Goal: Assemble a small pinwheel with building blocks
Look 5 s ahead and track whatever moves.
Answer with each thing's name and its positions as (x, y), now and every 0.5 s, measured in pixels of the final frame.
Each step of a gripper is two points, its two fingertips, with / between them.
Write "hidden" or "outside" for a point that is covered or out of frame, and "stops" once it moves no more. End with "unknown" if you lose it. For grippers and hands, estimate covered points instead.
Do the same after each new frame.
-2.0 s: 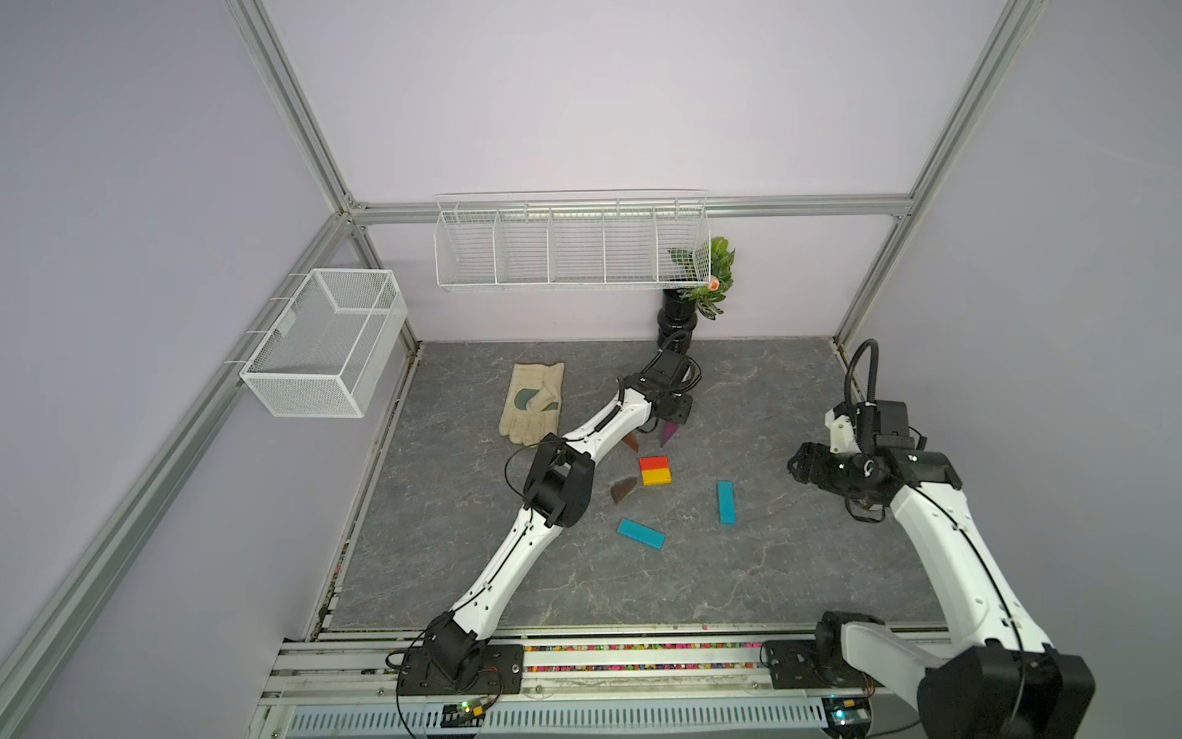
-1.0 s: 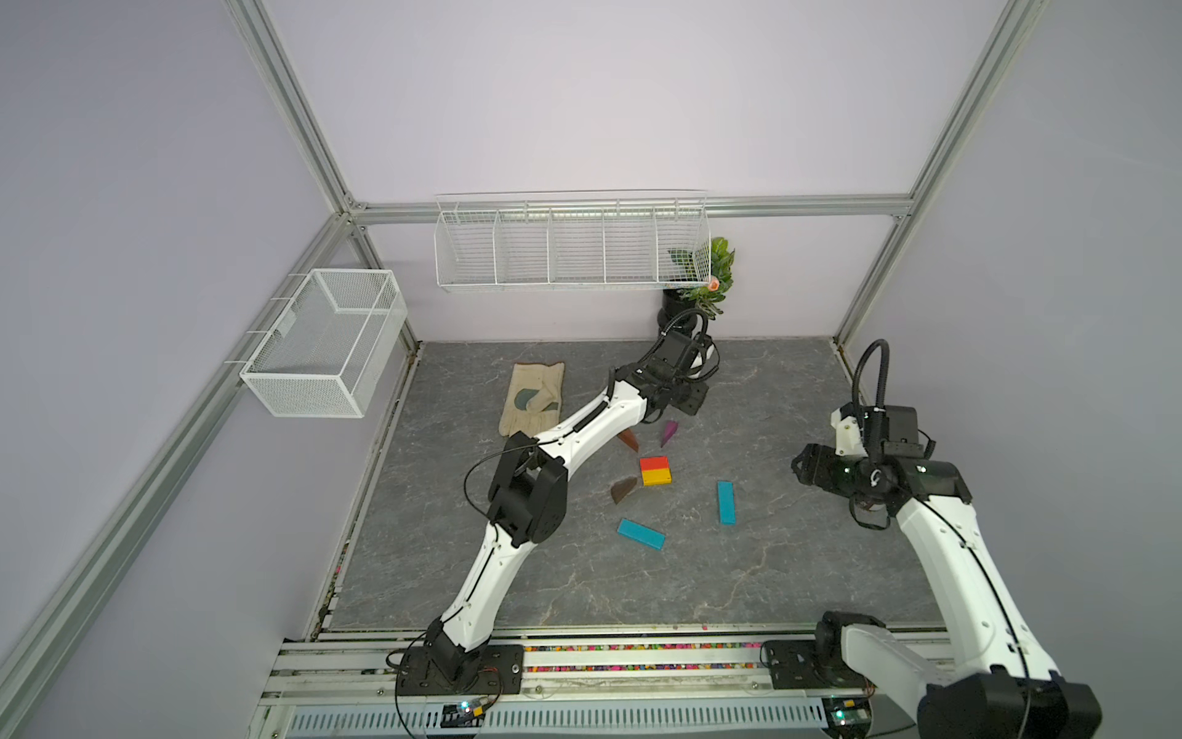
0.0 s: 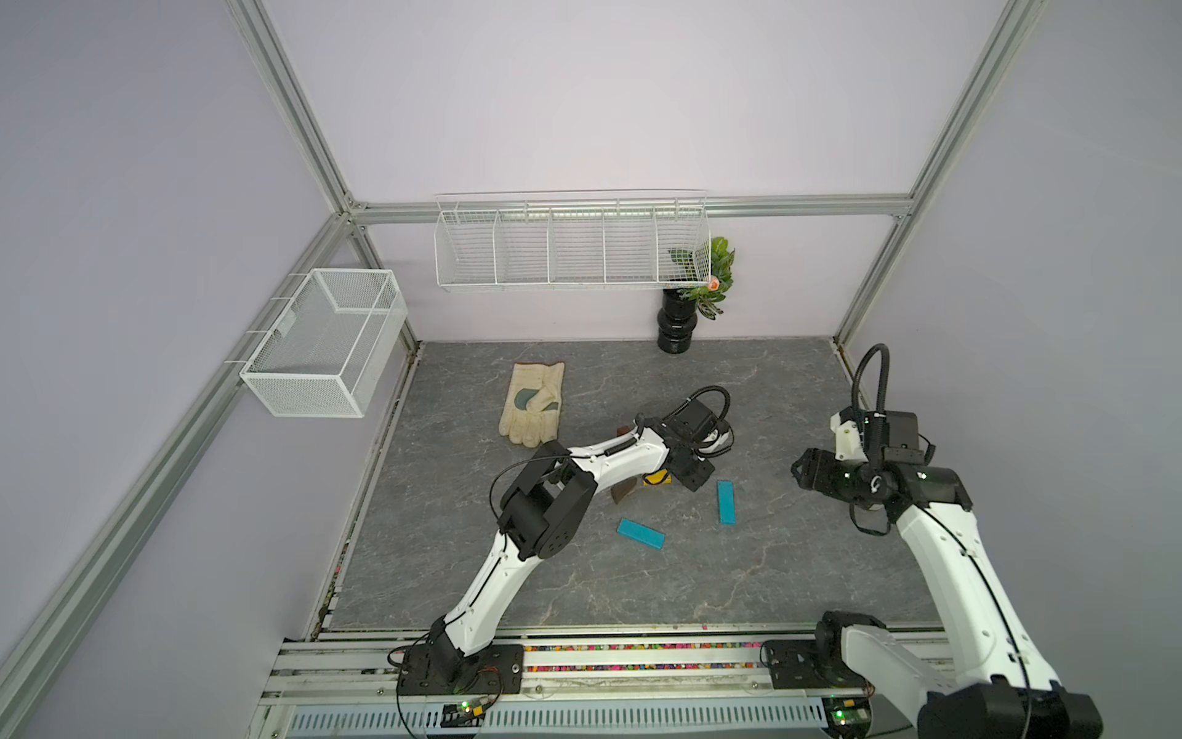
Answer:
robot's left gripper: (695, 470)/(706, 480) (686, 454)/(709, 473) (605, 420)/(649, 431) (518, 461)/(567, 452) (520, 468)/(568, 458) (527, 469)/(574, 459) (528, 471)/(575, 460) (530, 473)/(578, 461) stops
robot's right gripper: (793, 469)/(823, 478) (778, 469)/(813, 473) (713, 490)/(735, 463) (698, 487)/(708, 458) (689, 481)/(697, 459) (688, 486)/(695, 470) (686, 486)/(694, 468) (681, 478)/(686, 466) (683, 486)/(686, 477) stops

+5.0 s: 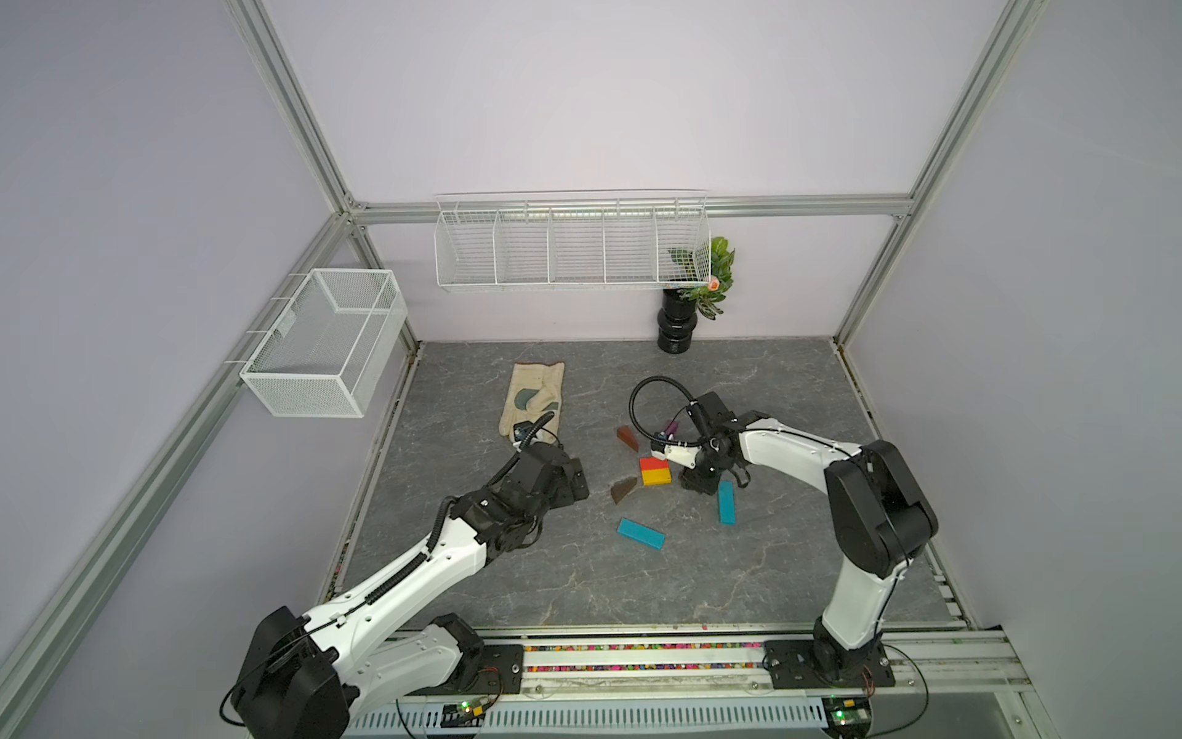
long teal block: (726, 503) (726, 503) (726, 503) (726, 503) (726, 503) (726, 503) (731, 507) (707, 499) (672, 517) stops
robot's left gripper: (532, 480)/(579, 468) (534, 479)/(581, 467) (534, 479)/(581, 467) (534, 479)/(581, 467) (513, 466)/(559, 451) (507, 462)/(554, 447) (506, 464)/(553, 448) (463, 451)/(508, 429) (479, 448)/(519, 430) (483, 430)/(521, 414) (484, 429)/(521, 413)
robot's right gripper: (684, 488)/(689, 476) (690, 489)/(698, 471) (694, 487)/(702, 469) (696, 486)/(704, 468) (710, 474)/(736, 458) (721, 512)/(752, 513) (723, 508)/(735, 509) (699, 508)/(712, 507) (665, 523)/(677, 520) stops

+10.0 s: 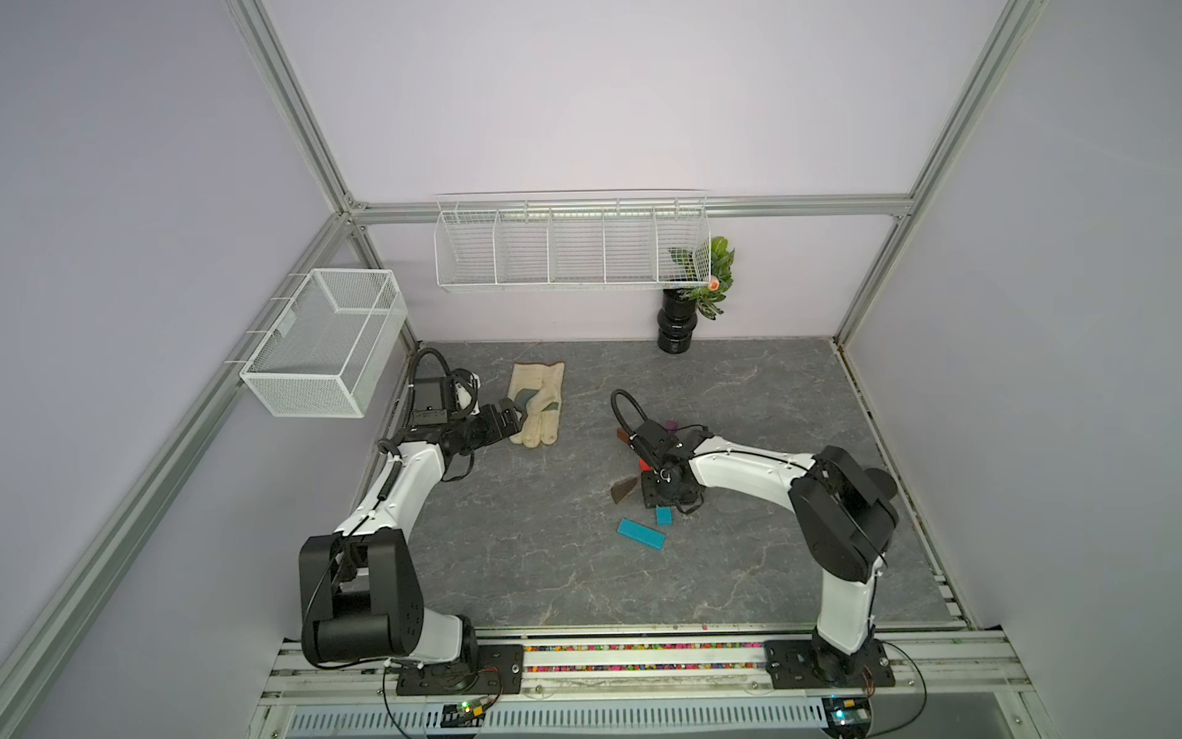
long teal block: (641, 534) (641, 534) (641, 534) (641, 534) (642, 537) (654, 554) (682, 572) (678, 568) stops
robot's right gripper: (650, 499)/(673, 497) (648, 499)/(668, 497) (646, 499)/(669, 497) (620, 518)/(647, 505) (622, 539)/(641, 524) (641, 547)/(653, 539) (673, 560)/(687, 558) (660, 553)/(679, 552) stops

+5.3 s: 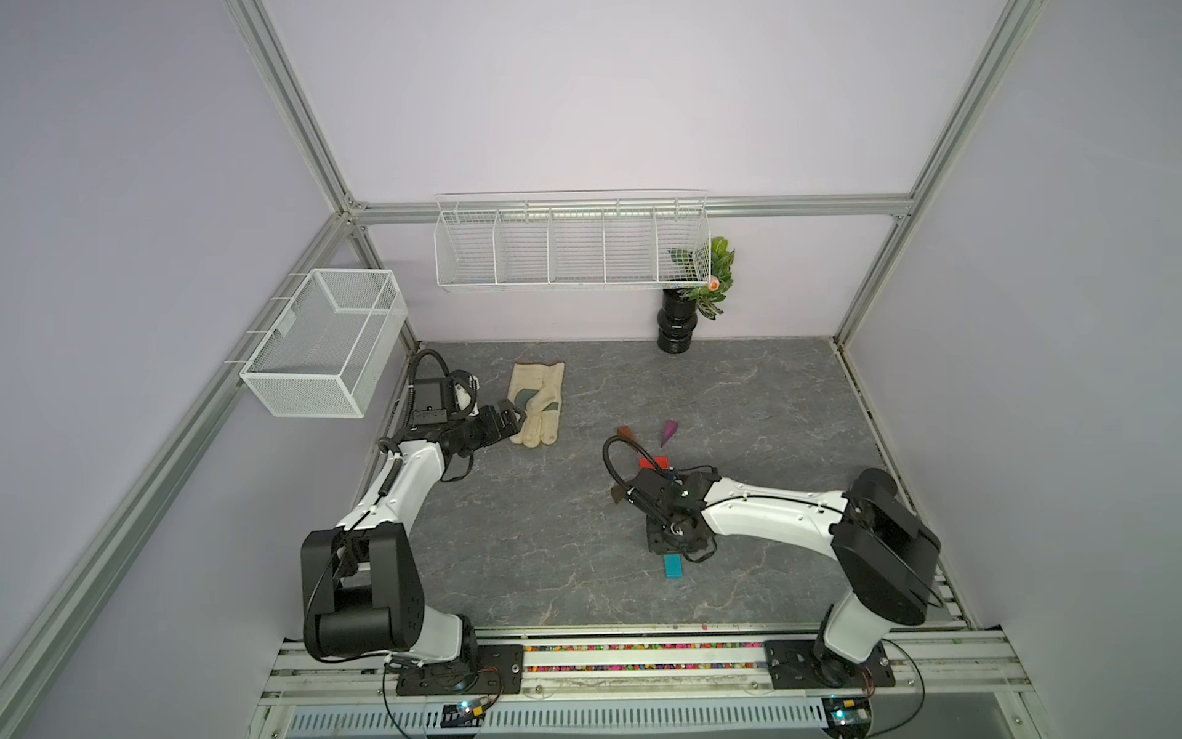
robot's left gripper: (489, 433)/(524, 416) (489, 433)/(524, 416) (489, 433)/(524, 416) (489, 434)/(524, 416) (489, 434)/(524, 416) (490, 434)/(525, 417) (490, 434)/(525, 417) (490, 434)/(524, 417) (464, 432)/(504, 416) (442, 440)/(485, 424) (443, 449)/(487, 438)
robot's right gripper: (663, 543)/(676, 542) (662, 541)/(676, 541) (661, 539)/(675, 539) (661, 539)/(675, 539) (660, 538)/(674, 537) (660, 537)/(674, 537) (659, 536)/(674, 535) (655, 528)/(679, 527) (735, 467)/(785, 471) (787, 472)/(830, 480) (773, 449)/(813, 452)

